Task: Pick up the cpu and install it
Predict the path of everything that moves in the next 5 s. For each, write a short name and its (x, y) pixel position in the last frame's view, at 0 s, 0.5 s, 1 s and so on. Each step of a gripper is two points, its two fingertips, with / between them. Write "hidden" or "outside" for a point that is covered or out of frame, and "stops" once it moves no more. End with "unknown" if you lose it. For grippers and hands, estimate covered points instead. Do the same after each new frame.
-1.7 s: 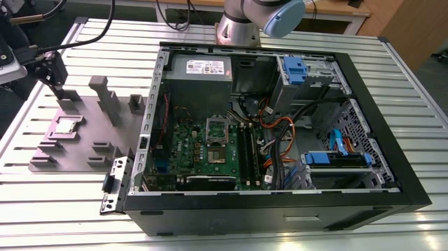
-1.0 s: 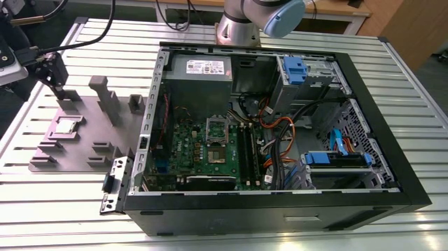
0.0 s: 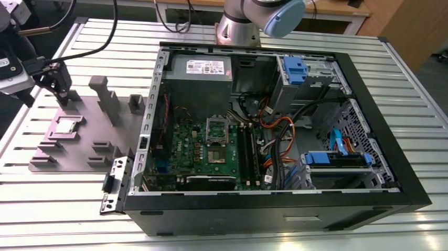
gripper: (68, 110)/(38, 111) (70, 112)/(40, 114) (71, 116)/(42, 118) (73, 119)/(44, 120) (74, 120)/(45, 121) (76, 122)/(47, 123) (78, 125)/(50, 125) (79, 126)/(51, 126) stops

